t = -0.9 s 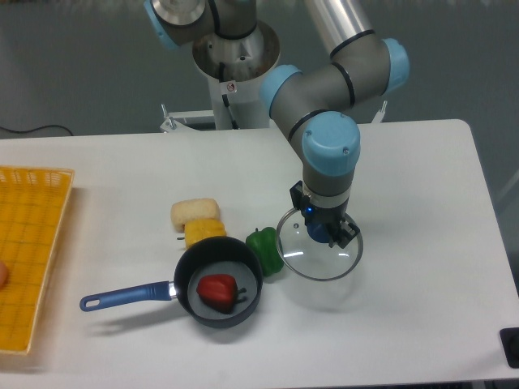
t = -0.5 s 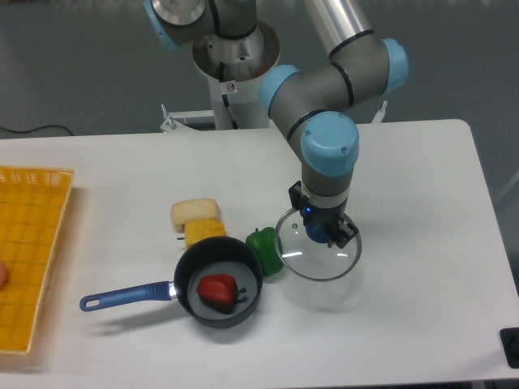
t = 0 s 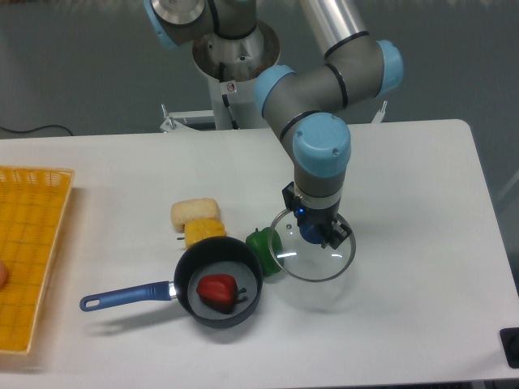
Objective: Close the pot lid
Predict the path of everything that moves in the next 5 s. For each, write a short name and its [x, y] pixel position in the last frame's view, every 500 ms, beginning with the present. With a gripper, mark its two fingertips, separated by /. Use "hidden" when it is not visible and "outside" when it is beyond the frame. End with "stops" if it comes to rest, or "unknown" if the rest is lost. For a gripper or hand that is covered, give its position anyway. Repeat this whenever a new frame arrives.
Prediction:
glass lid with blue knob: [312, 244] [290, 245] [275, 241] [260, 243] [244, 250] [234, 257] [228, 261] [223, 262] [220, 263] [218, 265] [217, 268]
gripper: [325, 242]/[308, 227] [299, 245]/[282, 230] [285, 239]/[269, 223] [269, 244]/[252, 228] [253, 250]/[236, 235] [244, 255]/[226, 241] [236, 261]/[218, 248] [229, 262]/[212, 248] [226, 263]/[209, 249] [224, 265]/[207, 251] [224, 269]/[206, 254]

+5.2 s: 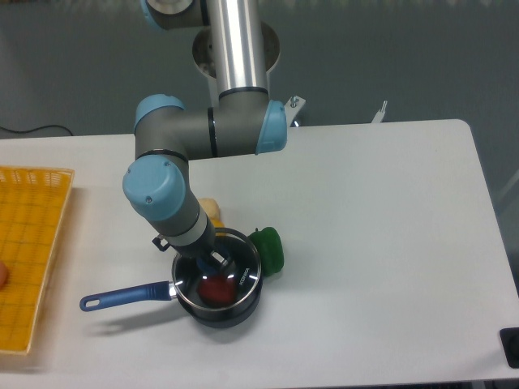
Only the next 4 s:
glass lid with blue knob: [217, 269] [217, 273] [218, 274] [218, 275] [220, 275] [221, 275] stops
gripper: [224, 270]/[206, 256] [225, 275]/[207, 261] [225, 277]/[207, 262] [226, 278]/[208, 264] [229, 280]/[211, 266] [230, 281]/[211, 267] [230, 284]/[212, 270] [230, 283]/[211, 269] [239, 285]/[207, 259]

